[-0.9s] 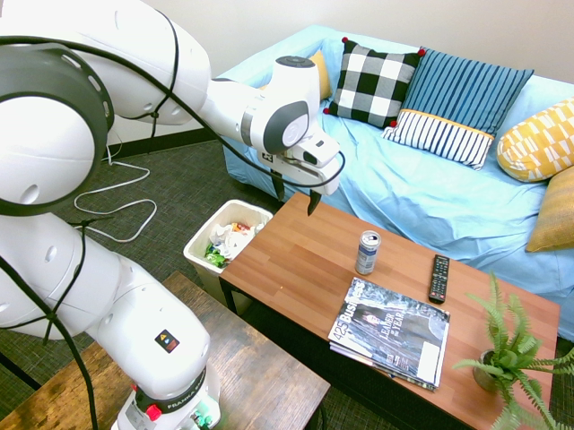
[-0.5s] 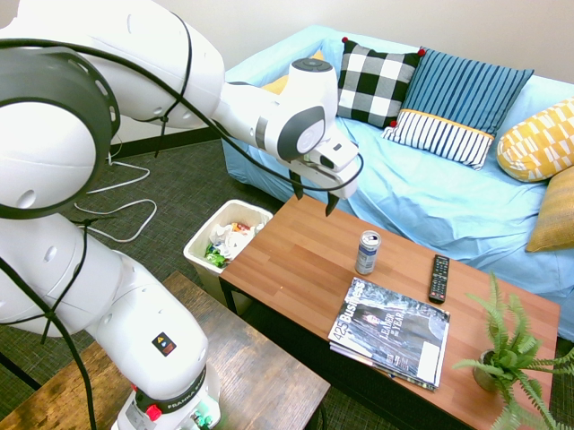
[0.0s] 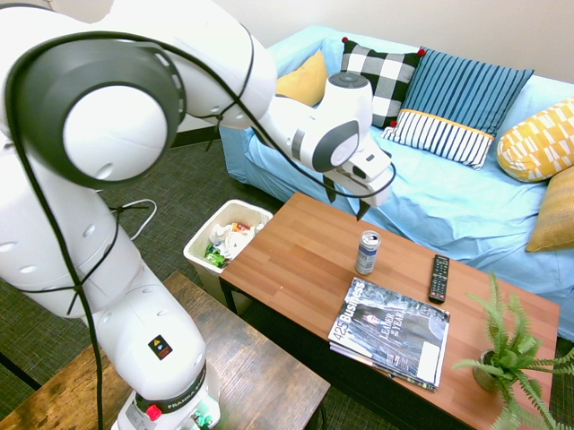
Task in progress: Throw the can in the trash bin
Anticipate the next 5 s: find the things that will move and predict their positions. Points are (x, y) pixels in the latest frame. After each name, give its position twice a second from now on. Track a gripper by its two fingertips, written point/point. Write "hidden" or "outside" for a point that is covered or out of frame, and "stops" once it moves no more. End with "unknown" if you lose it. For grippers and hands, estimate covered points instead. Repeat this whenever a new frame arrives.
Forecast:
silver and blue drink can: (368, 253) (368, 253) (368, 253) (368, 253) (367, 253) (369, 249) (349, 205) (300, 188) (258, 180) (231, 178) (227, 190)
gripper: (365, 220)/(341, 202) (387, 230)/(366, 212) (383, 246)/(364, 228) (377, 255)/(359, 237) (375, 256)/(357, 238) (375, 249)/(365, 238) (351, 201)/(340, 193) (306, 187)/(295, 181) (266, 174)/(256, 170) (228, 176)/(217, 174) (230, 179)/(220, 177)

